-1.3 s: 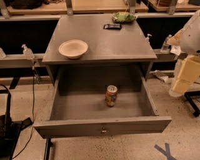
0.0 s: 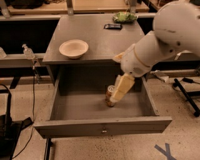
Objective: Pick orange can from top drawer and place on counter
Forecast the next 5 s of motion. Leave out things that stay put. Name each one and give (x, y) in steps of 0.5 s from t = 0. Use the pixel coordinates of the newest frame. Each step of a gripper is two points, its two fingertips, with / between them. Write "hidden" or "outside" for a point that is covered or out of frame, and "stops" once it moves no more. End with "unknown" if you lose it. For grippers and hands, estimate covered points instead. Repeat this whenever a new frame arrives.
orange can: (111, 96) (111, 96) (111, 96) (111, 96) (111, 96) (111, 96) (110, 97) (110, 95) (112, 81) (111, 60) (112, 48)
robot gripper with yellow fingers: (113, 100)/(113, 59) (108, 98)/(111, 57) (106, 102)/(112, 65) (105, 105)/(113, 73) (103, 104)/(114, 75) (103, 104)/(113, 79) (102, 101)/(110, 84) (103, 95)/(109, 85) (106, 80)/(111, 71) (104, 59)/(111, 48) (106, 46)/(112, 36)

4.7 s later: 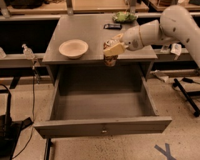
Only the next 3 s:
orange can: (111, 53) (113, 45) (117, 36) (116, 39) (117, 44) stops
robot gripper with yellow fingers: (104, 52)/(111, 40) (107, 43)/(113, 34) (111, 33)/(117, 25) (109, 36)/(116, 28) (108, 42)/(116, 32) (110, 42)/(120, 28) (114, 37)/(124, 21)

